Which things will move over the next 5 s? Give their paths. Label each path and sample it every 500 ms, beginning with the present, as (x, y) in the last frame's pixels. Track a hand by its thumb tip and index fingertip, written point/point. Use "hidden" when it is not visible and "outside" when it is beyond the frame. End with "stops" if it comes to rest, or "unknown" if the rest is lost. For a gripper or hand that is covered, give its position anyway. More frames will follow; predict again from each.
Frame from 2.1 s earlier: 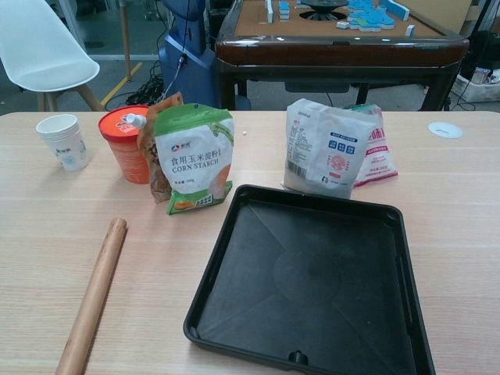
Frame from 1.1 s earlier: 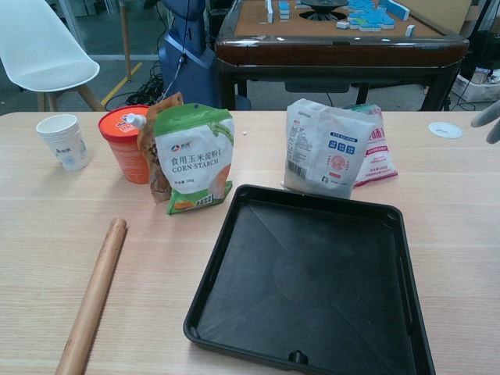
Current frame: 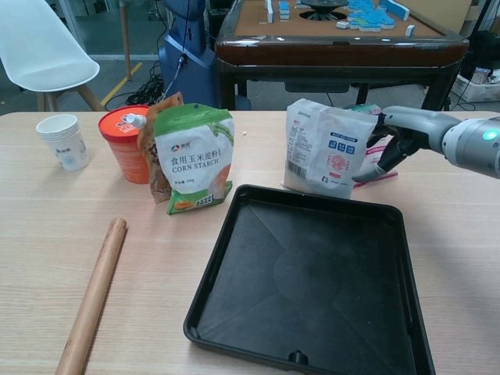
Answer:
white bag with blue print: (326, 150) (323, 152) (321, 153) (325, 144) (340, 120) (367, 104) (385, 120) (393, 146) (393, 150) (396, 156) (407, 175)
five-fingered robot hand: (353, 179)/(348, 134) (326, 182)/(332, 140) (316, 178)/(325, 147) (320, 162)/(327, 145) (340, 139)/(344, 124) (378, 118)/(369, 103) (401, 124)/(379, 114) (409, 141)/(378, 137) (409, 141)/(378, 143) (411, 148)/(382, 152) (421, 169)/(391, 172)

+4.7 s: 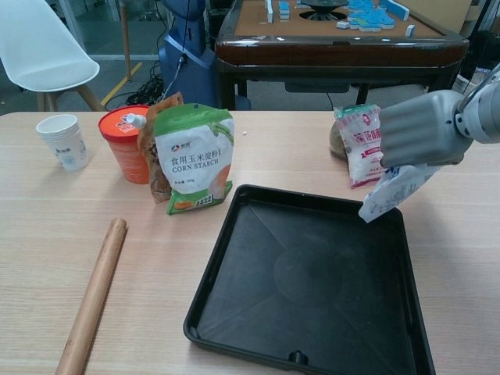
white bag with blue print: (405, 170) (409, 179) (412, 185) (406, 173) (396, 163) (389, 163) (395, 134) (399, 110) (375, 126) (349, 142) (347, 153)
five-fingered robot hand: (417, 162)/(388, 166) (423, 173)/(393, 175) (426, 180)/(397, 182) (424, 169)/(393, 171) (417, 160)/(386, 159) (410, 166)/(383, 155) (407, 149)/(395, 133) (398, 133)/(402, 115) (372, 146)/(380, 128) (349, 160)/(356, 142) (347, 167)/(352, 146)

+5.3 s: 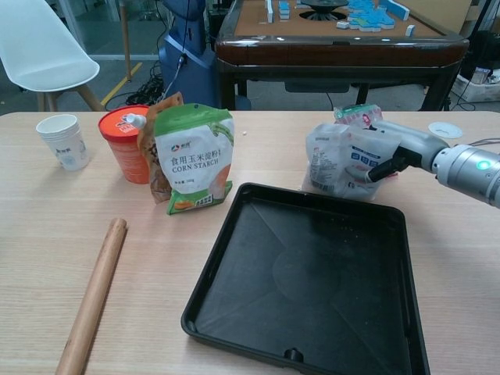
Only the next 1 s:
five-fingered robot hand: (346, 170)/(352, 148) (369, 153)/(347, 137) (452, 120)/(419, 102)

